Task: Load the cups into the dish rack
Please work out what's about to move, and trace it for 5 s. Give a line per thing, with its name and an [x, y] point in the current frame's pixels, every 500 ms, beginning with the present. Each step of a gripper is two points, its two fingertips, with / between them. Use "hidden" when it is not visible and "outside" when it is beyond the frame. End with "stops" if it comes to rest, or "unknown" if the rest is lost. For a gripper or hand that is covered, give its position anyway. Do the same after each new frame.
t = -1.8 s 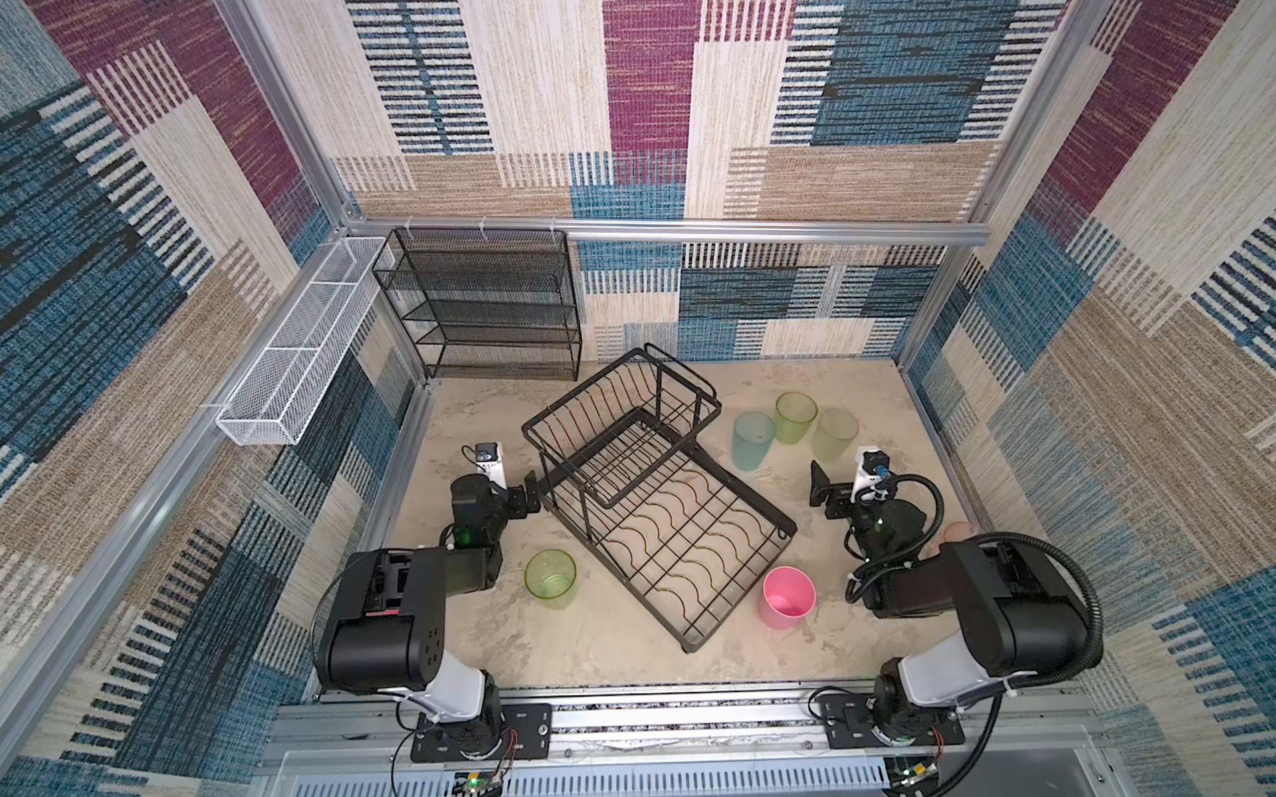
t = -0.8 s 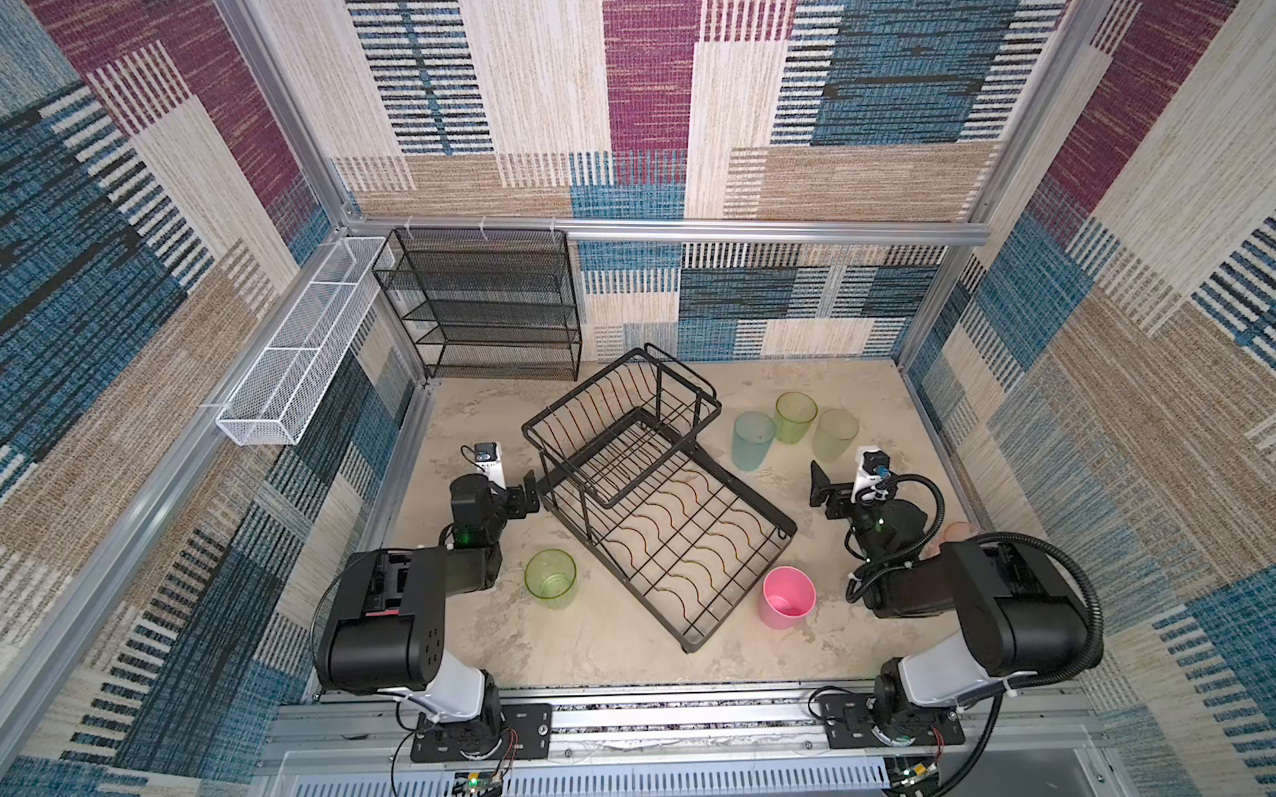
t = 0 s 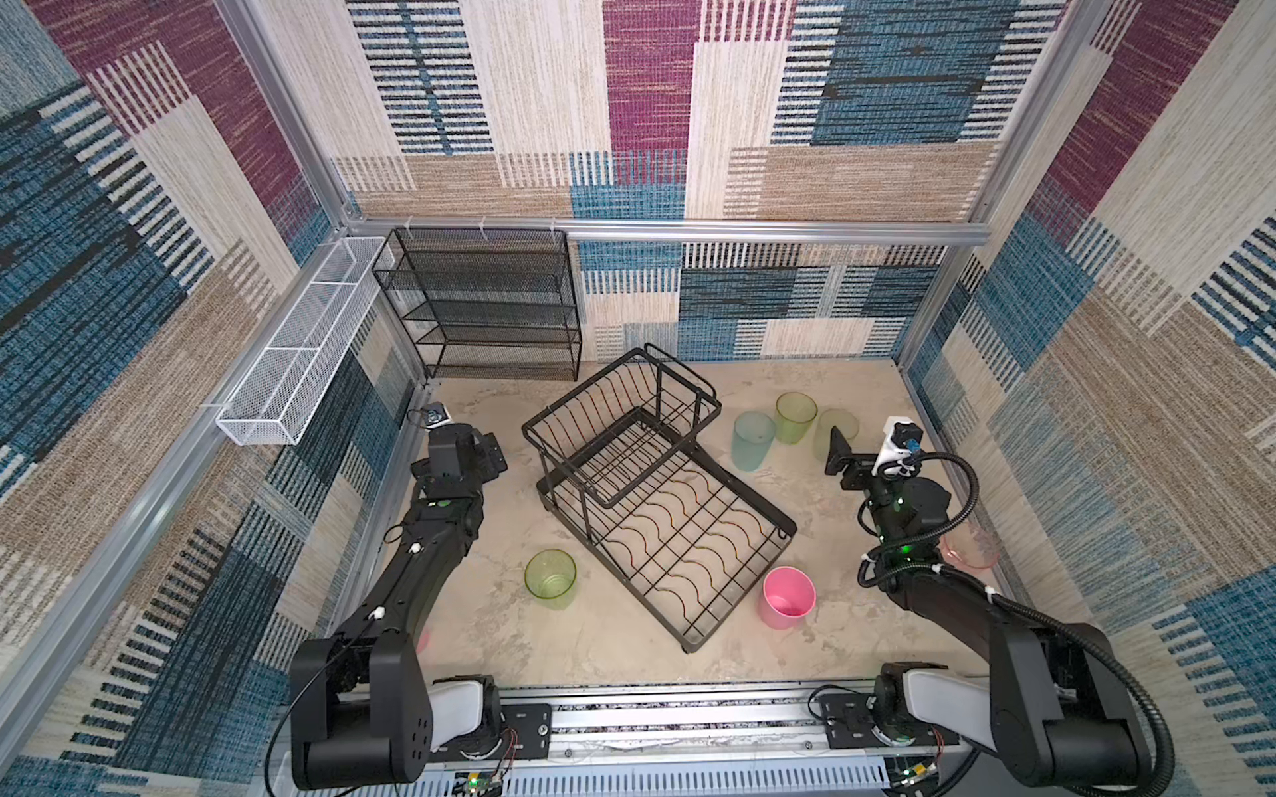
black wire dish rack: [658, 494] [658, 494] [658, 494] [657, 492] [656, 481] [646, 459] [640, 450] stops
robot's left gripper: [436, 461]/[484, 442] [451, 496]/[497, 473] [498, 524]/[539, 503] [517, 493]/[551, 476] [521, 453]/[551, 436] [521, 409]/[549, 393] [514, 399]/[542, 383] [484, 482]/[518, 463] [502, 551]/[530, 539] [511, 579]/[533, 570] [521, 588]/[531, 584]
robot's right gripper: [835, 429]/[888, 430] [814, 409]/[861, 409] [794, 417]/[837, 412] [794, 418]/[838, 409] [789, 421]/[831, 411] [772, 425]/[813, 413] [741, 441]/[781, 427] [737, 446]/[780, 436] stops

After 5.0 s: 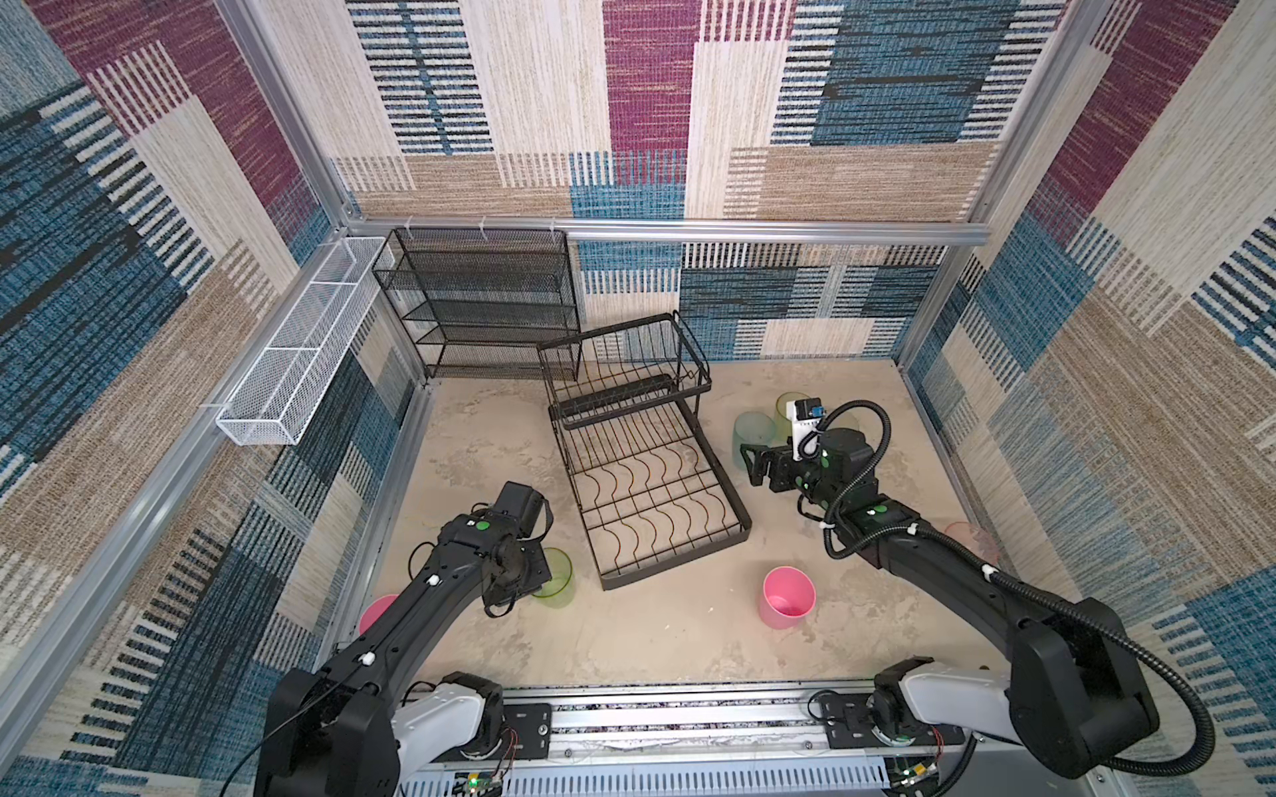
green translucent cup: [548, 578] [546, 570] [573, 538] [613, 503] [679, 468] [735, 441] [771, 428] [795, 429] [807, 429] stops
robot's left gripper: [521, 588]/[531, 584] [525, 582]/[528, 580] [541, 551]/[544, 549] [595, 508]/[597, 508] [657, 467]/[659, 466] [711, 433]/[713, 432] [751, 423]/[754, 423] [773, 423]/[775, 423] [785, 427]/[788, 428] [774, 427]/[793, 431] [700, 441]/[736, 440]
robot's right gripper: [742, 448]/[786, 441] [742, 448]/[787, 441] [737, 444]/[781, 439] [730, 431]/[770, 436] [740, 419]/[768, 442] [768, 405]/[777, 443] [790, 402]/[787, 448] [806, 399]/[797, 441] [813, 398]/[806, 434] [826, 389]/[822, 424] [822, 390]/[835, 415]

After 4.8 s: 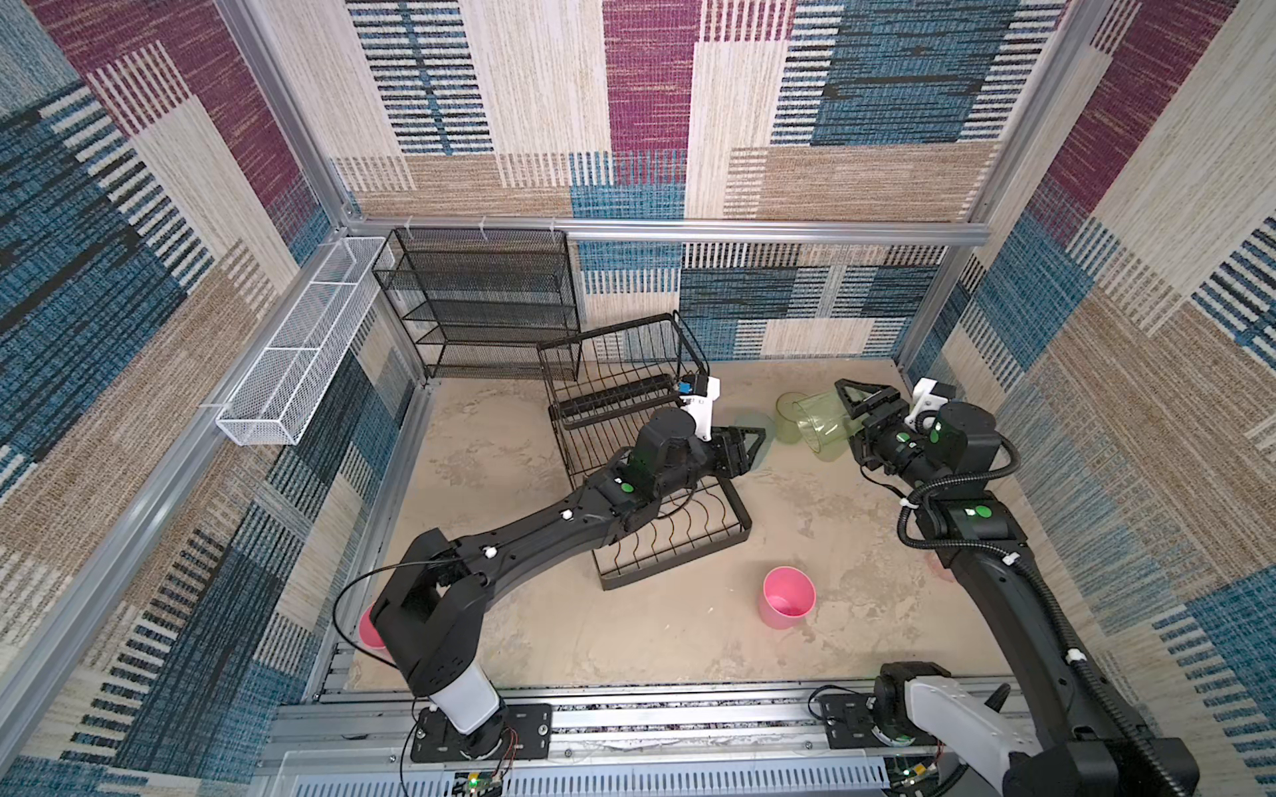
green translucent cup: [827, 418] [782, 443] [734, 474] [718, 492] [714, 500] stops
robot's left gripper: [735, 431]/[763, 433] [637, 457]/[679, 453] [553, 473]/[598, 467] [535, 487]/[577, 480] [525, 486]/[567, 476] [521, 484]/[561, 474] [518, 483]/[557, 471] [515, 482]/[558, 469] [514, 483]/[558, 470] [517, 481]/[560, 469] [560, 476]/[595, 480]
robot's right gripper: [837, 383]/[841, 414] [774, 414]/[800, 427] [713, 459]/[749, 458] [701, 479]/[739, 476] [701, 483]/[739, 482] [701, 488]/[739, 489] [695, 489]/[742, 492] [690, 480]/[743, 482] [711, 432]/[763, 440] [747, 411]/[792, 422] [752, 411]/[791, 420]

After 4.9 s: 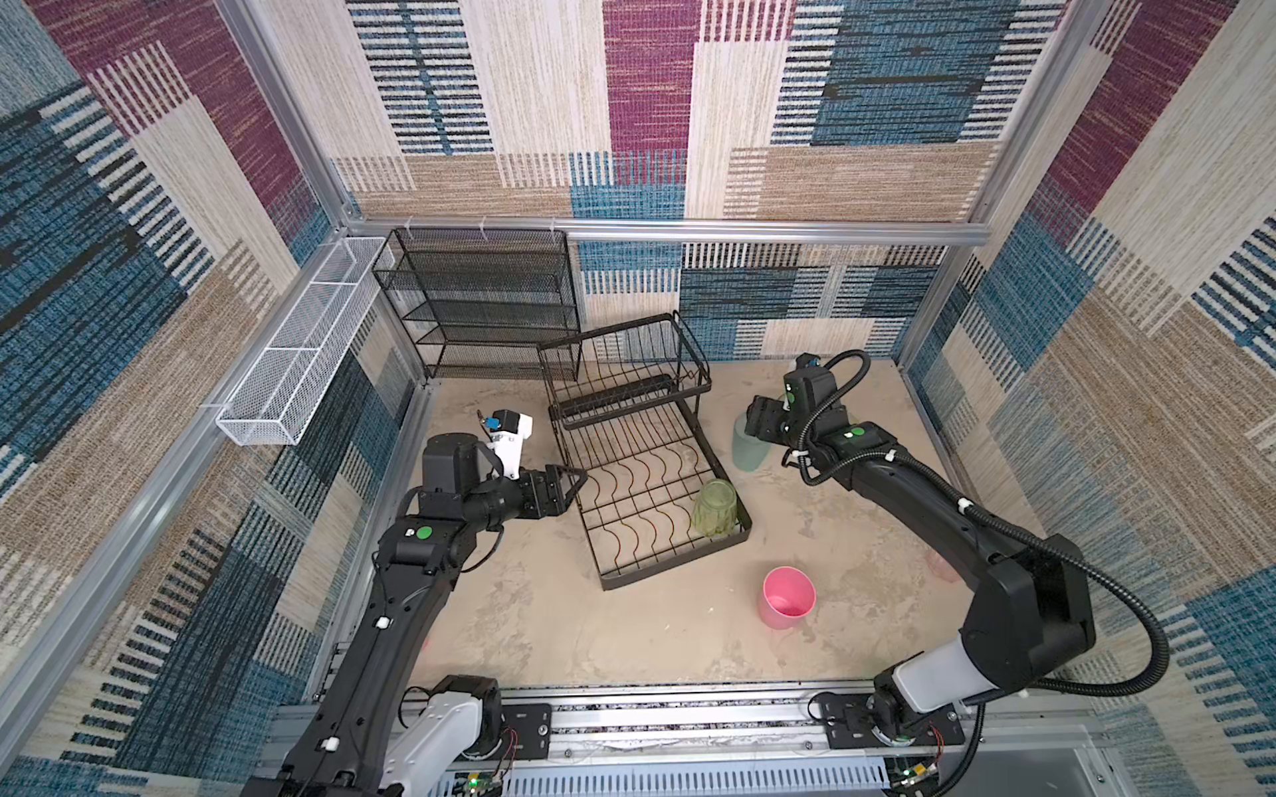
teal translucent cup: [752, 440] [752, 440] [753, 440] [755, 440] [756, 440] [758, 440] [758, 440] [756, 437] [762, 416] [764, 419] [734, 429]
robot's left gripper: [550, 476]/[587, 476] [577, 478]/[613, 492] [585, 481]/[622, 500] [588, 483]/[625, 503] [588, 483]/[625, 503] [588, 483]/[625, 503] [589, 483]/[626, 503] [589, 484]/[626, 503] [589, 484]/[626, 502] [583, 480]/[622, 485] [583, 480]/[617, 460]
robot's right gripper: [750, 410]/[792, 420] [756, 416]/[786, 423] [754, 413]/[779, 420] [752, 414]/[773, 420] [761, 423]/[777, 428] [764, 414]/[777, 417] [770, 425]/[784, 428] [771, 441]/[774, 442] [784, 418]/[787, 419] [786, 414]/[789, 414] [755, 421]/[757, 420]

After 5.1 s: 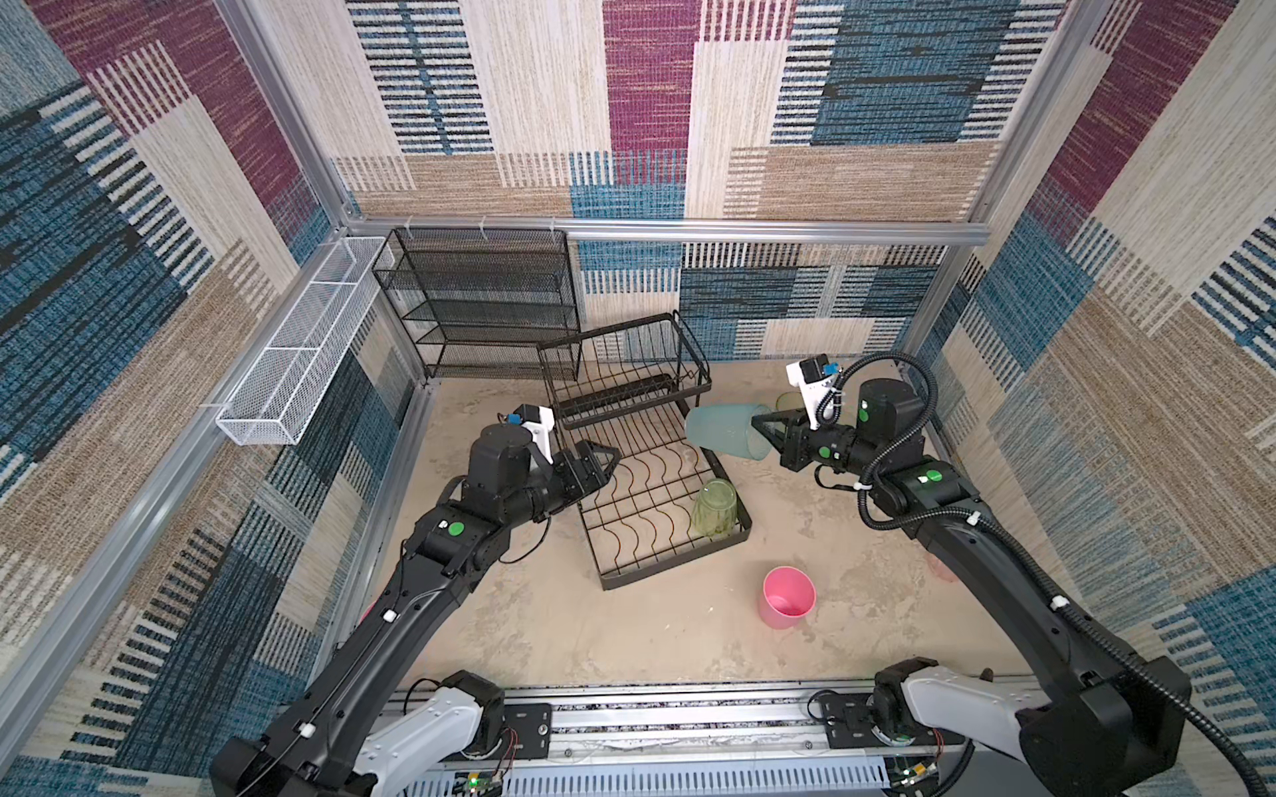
teal translucent cup: [730, 430] [720, 407] [697, 373] [662, 349] [647, 349] [646, 341] [642, 337] [629, 351] [623, 376] [647, 448] [662, 493]
robot's left gripper: [587, 474]/[620, 453] [641, 399]/[667, 393] [639, 368]/[648, 380] [631, 351]/[643, 371] [638, 339]/[644, 361] [639, 336]/[642, 353] [632, 332]/[639, 347] [615, 349]/[629, 357] [601, 376]/[622, 379] [623, 443]/[651, 457] [639, 486]/[669, 509]
robot's right gripper: [753, 421]/[754, 419] [745, 398]/[746, 397] [724, 361]/[725, 360] [682, 337]/[683, 336] [667, 336]/[668, 335] [661, 329]/[662, 328] [659, 327]/[662, 321] [673, 322]/[682, 316] [715, 320]/[735, 319] [761, 352]/[787, 352] [787, 388]/[815, 389]

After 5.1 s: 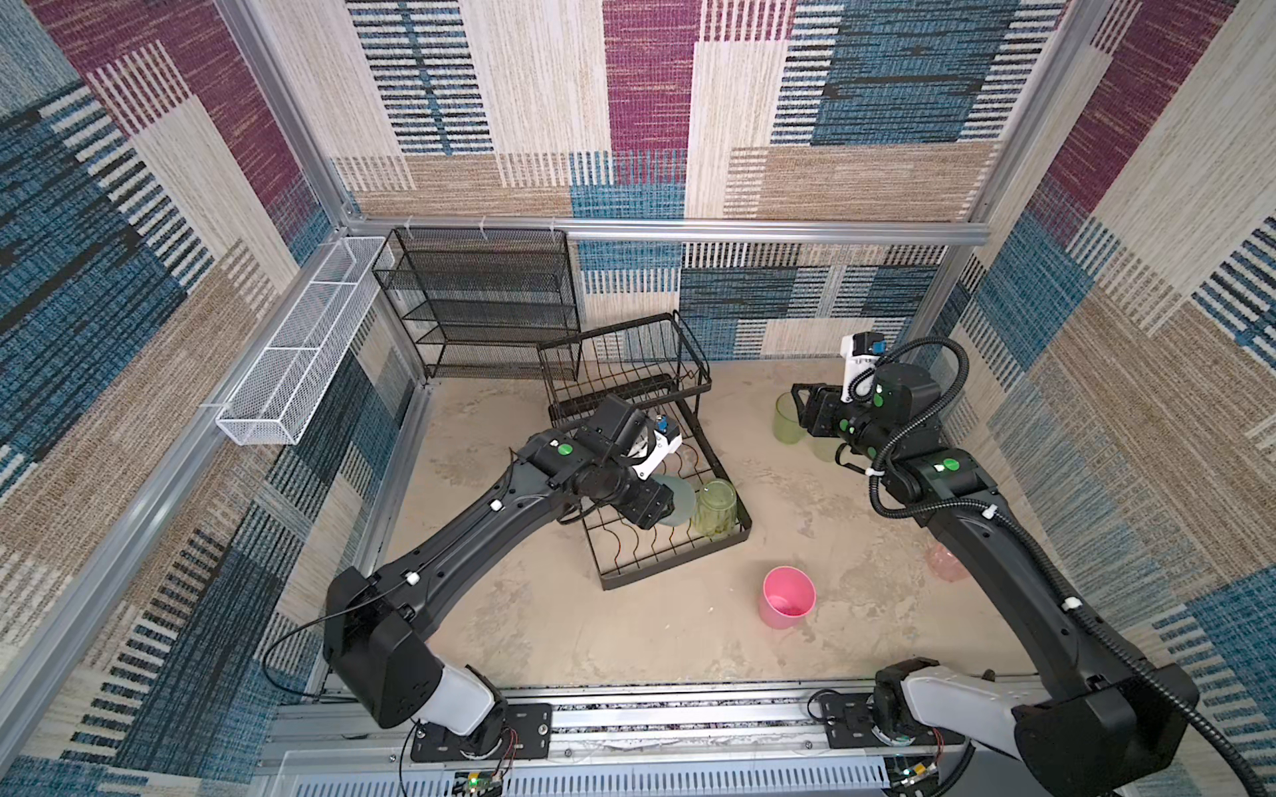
teal translucent cup: [664, 500] [668, 518] stops
robot's left gripper: [641, 487]/[671, 511] [647, 502]/[674, 529] [649, 516]/[674, 546] [659, 513]/[682, 544] [658, 513]/[682, 545] [660, 507]/[688, 546] [657, 502]/[685, 542] [642, 491]/[674, 533] [638, 498]/[672, 540] [639, 491]/[671, 530] [634, 481]/[668, 517]
robot's right gripper: [793, 388]/[822, 390] [799, 398]/[828, 400] [802, 405]/[831, 407] [802, 407]/[831, 408] [797, 408]/[833, 410] [794, 408]/[835, 411] [789, 405]/[834, 408] [790, 404]/[833, 409] [786, 395]/[812, 399] [775, 401]/[793, 402] [773, 408]/[780, 408]

